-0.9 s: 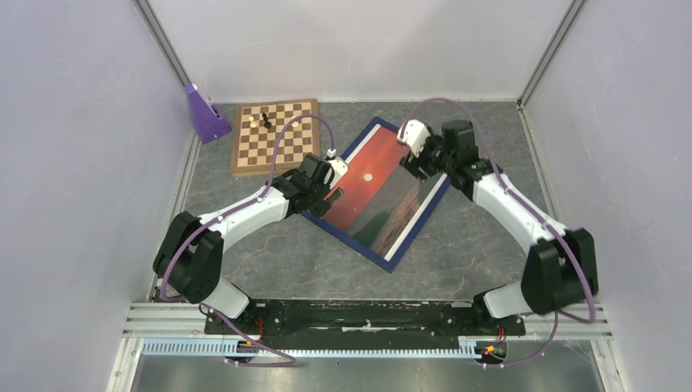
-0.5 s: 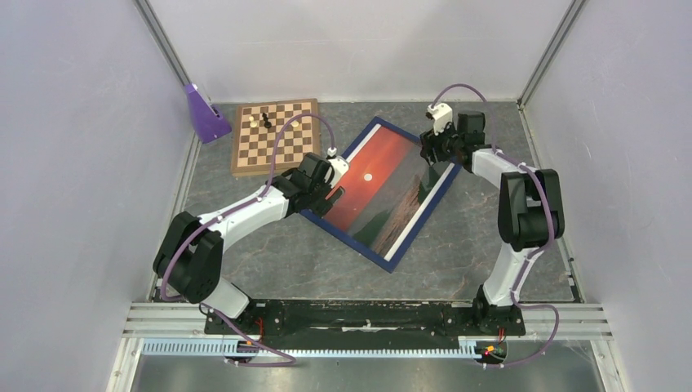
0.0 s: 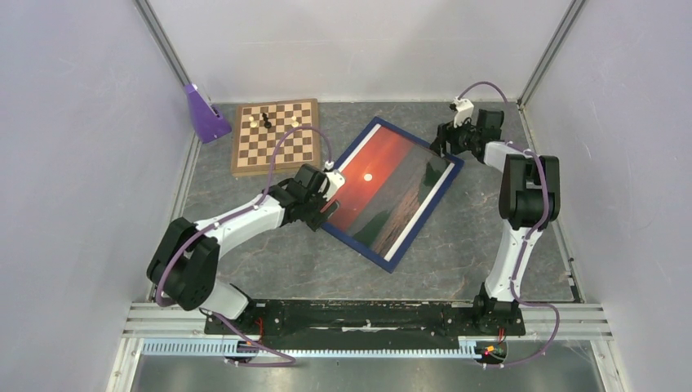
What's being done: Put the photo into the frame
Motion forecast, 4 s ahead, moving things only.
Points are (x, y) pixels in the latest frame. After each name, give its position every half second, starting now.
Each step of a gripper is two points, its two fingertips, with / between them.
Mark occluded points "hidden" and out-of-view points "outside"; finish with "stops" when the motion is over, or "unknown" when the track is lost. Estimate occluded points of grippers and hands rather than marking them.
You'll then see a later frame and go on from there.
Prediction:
blue picture frame with sunset photo: (383, 192) (383, 192) (392, 196) (403, 198) (415, 197) (425, 196) stops
robot's left gripper: (300, 201)/(318, 219) (301, 208)/(317, 229) (305, 200)/(320, 221) (323, 194)/(335, 217) (331, 175)/(341, 197) (335, 163)/(346, 185) (324, 151)/(343, 170) (275, 156)/(303, 164) (265, 160)/(294, 165)
robot's right gripper: (431, 147)/(446, 140) (430, 155)/(443, 149) (442, 169)/(452, 162) (477, 209)/(488, 203) (483, 222)/(497, 214) (479, 219)/(496, 212) (488, 202)/(513, 195) (506, 189)/(539, 184) (506, 192)/(540, 187)

